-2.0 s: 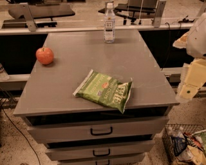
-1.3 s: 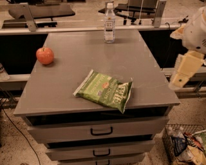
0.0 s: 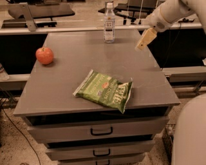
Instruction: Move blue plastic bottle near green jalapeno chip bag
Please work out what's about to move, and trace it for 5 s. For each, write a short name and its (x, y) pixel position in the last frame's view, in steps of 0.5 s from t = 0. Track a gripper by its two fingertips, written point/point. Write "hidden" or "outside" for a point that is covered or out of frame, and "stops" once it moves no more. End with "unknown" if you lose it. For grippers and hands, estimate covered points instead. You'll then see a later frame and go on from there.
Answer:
clear plastic bottle: (109, 24) (109, 24) (109, 24) (109, 24) (109, 24) (109, 24) (109, 24) (109, 24) (113, 23) (117, 21) (118, 19)
robot gripper with yellow fingers: (137, 49)/(145, 21) (137, 48)/(146, 19) (131, 45)/(144, 20) (124, 36)/(135, 21) (116, 28)/(126, 18) (107, 25)/(116, 13) (100, 25)/(109, 14) (100, 24)/(106, 16) (106, 22)/(110, 17) (110, 20)/(114, 15) (111, 18)/(115, 13)

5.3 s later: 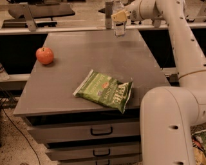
clear plastic bottle: (119, 17) (121, 16) (124, 14) (119, 35) (116, 43) (116, 42) (116, 32) (114, 29) (111, 35) (108, 44) (106, 49)
robot gripper with yellow fingers: (112, 17)/(116, 12) (114, 15)/(117, 10) (116, 14)/(119, 8) (111, 36)/(115, 27) (109, 45)/(113, 35) (108, 45)/(112, 35) (108, 34)/(112, 25) (105, 31)/(109, 22) (102, 37)/(106, 28) (99, 45)/(103, 37) (97, 50)/(101, 42)

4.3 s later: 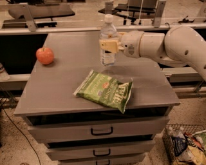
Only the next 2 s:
clear plastic bottle: (108, 42) (106, 47) (103, 52) (101, 54) (100, 54)
robot gripper with yellow fingers: (100, 43)/(103, 35) (98, 49)/(101, 40) (94, 54)/(100, 44) (92, 61)/(103, 46) (92, 66)/(116, 44)

